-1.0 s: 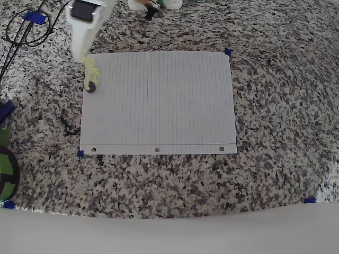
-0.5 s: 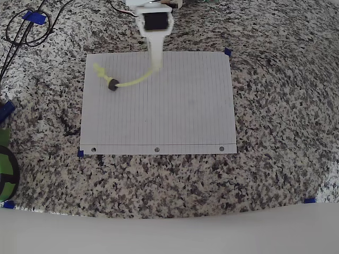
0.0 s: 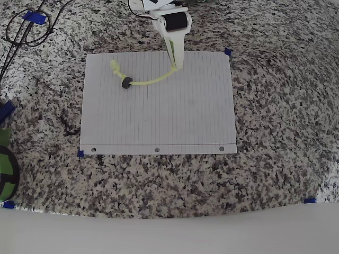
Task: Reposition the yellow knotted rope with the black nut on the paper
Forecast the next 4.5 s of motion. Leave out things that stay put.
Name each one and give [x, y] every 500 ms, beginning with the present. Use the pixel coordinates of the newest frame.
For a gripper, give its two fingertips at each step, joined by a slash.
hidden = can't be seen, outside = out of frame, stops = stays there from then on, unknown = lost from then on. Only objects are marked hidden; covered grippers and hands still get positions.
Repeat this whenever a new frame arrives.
yellow knotted rope with black nut: [144, 80] [149, 81] [154, 82] stops
white robot gripper: [175, 68]/[180, 68] [174, 66]/[180, 68] [173, 65]/[180, 67] [161, 63]/[165, 64] [154, 62]/[156, 62] [154, 61]/[157, 61] [155, 60]/[157, 60] [152, 60]/[154, 60] stops

